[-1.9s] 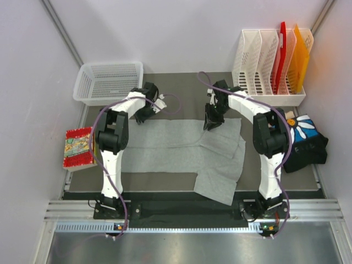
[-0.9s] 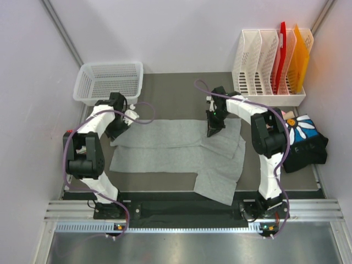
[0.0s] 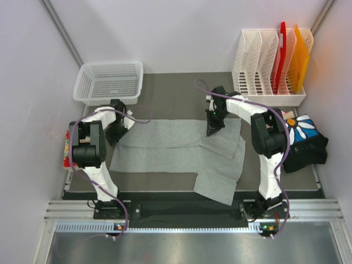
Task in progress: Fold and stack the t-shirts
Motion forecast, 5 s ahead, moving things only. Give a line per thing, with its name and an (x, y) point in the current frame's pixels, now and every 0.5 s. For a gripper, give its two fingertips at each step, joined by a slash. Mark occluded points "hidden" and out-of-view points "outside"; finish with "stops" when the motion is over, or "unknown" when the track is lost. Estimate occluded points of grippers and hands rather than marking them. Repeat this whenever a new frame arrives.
robot's left gripper: (113, 146)/(114, 147) (111, 123)/(111, 123) (115, 119)/(115, 119) (119, 106)/(119, 106) (117, 123)/(117, 123) (116, 129)/(116, 129) (116, 129)/(116, 129) (111, 127)/(115, 132) (116, 114)/(120, 118) (128, 122)/(131, 125) (128, 122)/(131, 125)
robot's right gripper: (208, 135)/(208, 135) (207, 128)/(207, 128) (210, 110)/(210, 110) (217, 102)/(217, 102) (211, 114)/(211, 114) (208, 147)/(209, 147) (228, 132)/(230, 132) (227, 131)/(229, 131) (226, 133)/(228, 134) (226, 134)/(231, 135) (226, 129)/(227, 129)

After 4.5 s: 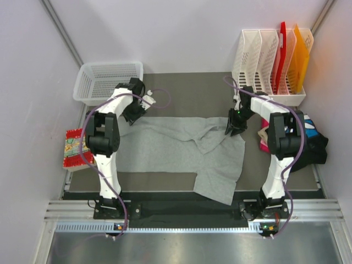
robot's left gripper: (128, 122)/(131, 125) (128, 122)/(131, 125) (128, 125)/(131, 128) (127, 124)/(129, 127) (127, 124)/(129, 127) (127, 124)/(129, 127) (118, 120)/(121, 123) (121, 132)/(125, 135) (127, 156)/(130, 159) (119, 174)/(122, 177) (113, 162)/(116, 163)
robot's right gripper: (226, 134)/(231, 135) (226, 129)/(227, 129) (224, 133)/(224, 133) (221, 147)/(221, 147) (222, 172)/(226, 172) (225, 127)/(234, 129) (223, 133)/(229, 134) (225, 122)/(230, 123) (225, 120)/(230, 121) (225, 119)/(230, 120) (224, 116)/(229, 117)

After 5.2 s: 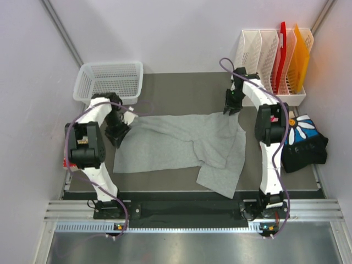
robot's left gripper: (115, 146)/(119, 148) (127, 163)/(130, 166) (125, 165)/(129, 168) (118, 168)/(122, 171) (114, 158)/(118, 161) (115, 161)/(119, 164) (115, 167)/(120, 170) (115, 169)/(120, 172) (111, 170)/(117, 174) stops
robot's right gripper: (225, 114)/(230, 115) (227, 108)/(232, 109) (225, 109)/(230, 110) (222, 109)/(227, 110) (216, 115)/(221, 115) (215, 127)/(219, 128) (217, 125)/(221, 126) (219, 119)/(225, 120) (228, 157)/(235, 158) (230, 175)/(238, 176) (228, 173)/(235, 173)

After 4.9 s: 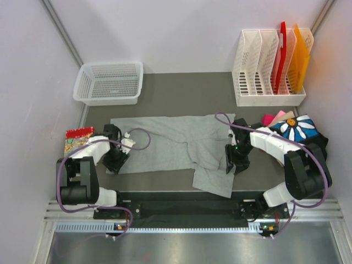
grey t-shirt: (180, 149) (180, 149) (179, 147) (179, 146) (178, 144) (177, 141) (176, 138) stops
robot's left gripper: (112, 170)/(117, 174) (115, 172)/(116, 173) (115, 169)/(115, 169) (111, 162)/(111, 162) (112, 154)/(112, 154) (114, 137)/(114, 137) (115, 125)/(117, 128) (112, 117)/(115, 122) (124, 120)/(128, 127) (121, 130)/(125, 135) (120, 130)/(124, 135)
robot's right gripper: (228, 172)/(235, 173) (230, 176)/(232, 176) (230, 165)/(230, 165) (235, 169)/(235, 169) (232, 166)/(232, 166) (230, 145)/(230, 145) (232, 137)/(232, 137) (226, 131)/(231, 132) (226, 119)/(232, 120) (207, 136)/(213, 134) (206, 141)/(210, 140)

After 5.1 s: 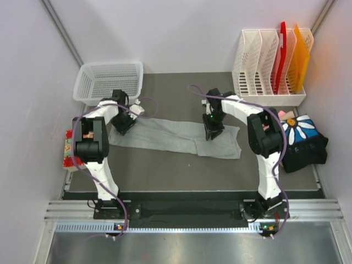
grey t-shirt: (177, 138) (178, 135) (178, 135) (178, 135) (178, 135) (178, 135) (176, 136) (163, 136) (167, 135) (171, 135) (162, 136)
robot's left gripper: (119, 130)/(124, 135) (119, 124)/(125, 129) (112, 126)/(121, 126) (113, 136)/(122, 135) (111, 133)/(119, 132) (116, 131)/(119, 131) (122, 135)/(122, 135) (98, 131)/(98, 131) (128, 115)/(128, 115) (135, 112)/(135, 112) (110, 126)/(110, 126)
robot's right gripper: (208, 139)/(212, 139) (215, 132)/(218, 132) (218, 132)/(222, 132) (219, 132)/(223, 132) (219, 131)/(223, 131) (219, 133)/(223, 133) (219, 133)/(223, 133) (220, 135)/(223, 135) (220, 136)/(223, 136) (221, 137)/(224, 136) (212, 126)/(215, 126)

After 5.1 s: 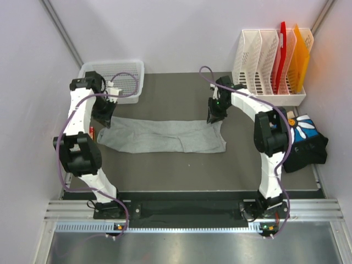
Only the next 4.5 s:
grey t-shirt: (162, 136) (165, 136) (169, 136) (172, 136) (177, 137) (179, 136) stops
robot's left gripper: (109, 127)/(109, 127) (95, 127)/(95, 127) (118, 119)/(118, 119) (139, 119)/(139, 119) (159, 127)/(159, 127) (167, 125)/(175, 133) (146, 119)/(158, 127) (125, 137)/(137, 138) (132, 139)/(143, 139) (140, 139)/(147, 140)
robot's right gripper: (208, 123)/(211, 123) (208, 130)/(211, 130) (209, 130)/(211, 130) (210, 131)/(213, 131) (211, 132)/(214, 133) (212, 133)/(215, 133) (212, 135)/(216, 135) (214, 136)/(217, 136) stops

